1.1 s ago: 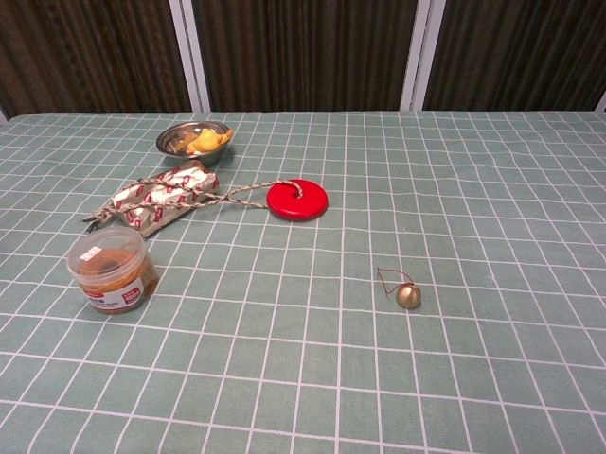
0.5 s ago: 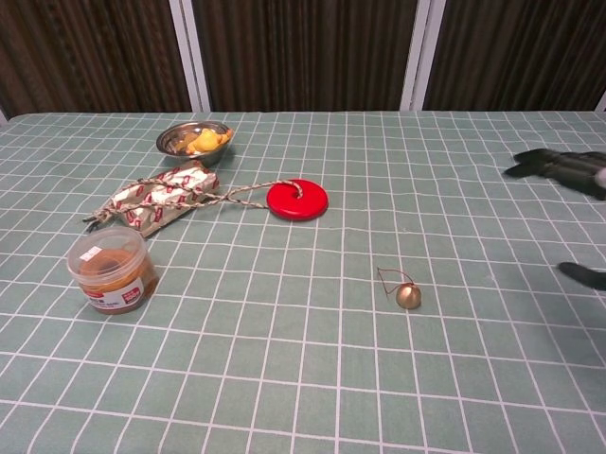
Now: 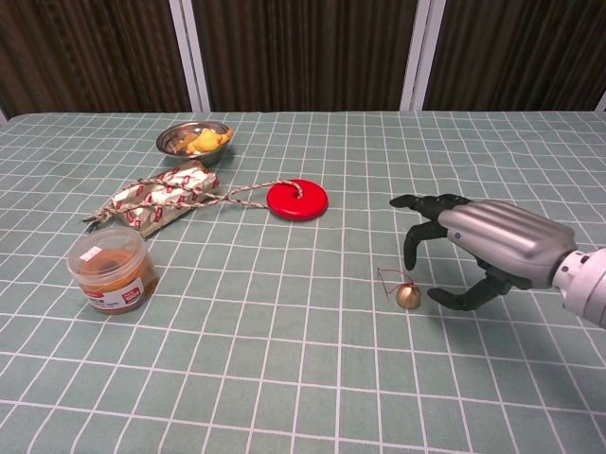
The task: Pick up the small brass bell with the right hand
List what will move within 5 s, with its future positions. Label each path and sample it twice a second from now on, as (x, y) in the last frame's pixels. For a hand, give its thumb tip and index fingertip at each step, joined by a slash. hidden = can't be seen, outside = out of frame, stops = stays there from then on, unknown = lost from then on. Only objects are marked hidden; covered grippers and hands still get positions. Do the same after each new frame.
small brass bell with red string: (408, 296) (408, 296) (408, 297) (410, 298) (406, 283) (443, 247) (453, 253) (409, 266) (403, 283) (417, 297) (413, 301)
right robot hand: (429, 292)/(409, 268) (418, 283)/(408, 278) (417, 284)/(408, 282) (415, 284)/(409, 283) (407, 267)/(402, 265) (436, 232)/(430, 232) (444, 236)/(438, 236) (412, 250)/(406, 249) (409, 269)/(404, 267) (421, 280)/(408, 270) (444, 271)/(403, 224)

